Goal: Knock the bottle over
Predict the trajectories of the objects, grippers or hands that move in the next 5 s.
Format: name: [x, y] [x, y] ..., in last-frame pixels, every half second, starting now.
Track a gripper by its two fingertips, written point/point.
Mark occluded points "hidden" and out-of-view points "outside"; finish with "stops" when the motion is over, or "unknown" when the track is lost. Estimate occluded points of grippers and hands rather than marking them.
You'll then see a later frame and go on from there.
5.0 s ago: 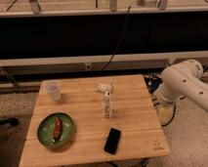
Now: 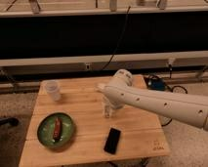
robot's right gripper: [113, 111]/[112, 109] [113, 110]/[112, 109] [113, 110]/[113, 108] [109, 109]/[108, 107] [109, 108]/[108, 107] [107, 108]/[107, 106] [107, 107]/[106, 106] [105, 107]/[105, 105] [103, 107]/[103, 105] [102, 107]/[102, 105] [101, 108]/[101, 106]

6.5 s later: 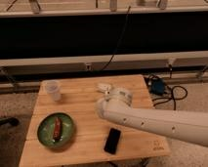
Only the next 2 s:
clear bottle with white top: [108, 105] [108, 105] [108, 105] [108, 105] [106, 99]
robot's right gripper: [97, 111]/[96, 109] [98, 111]/[97, 110] [111, 110]/[111, 109] [116, 108]/[115, 106] [108, 103]/[108, 101]

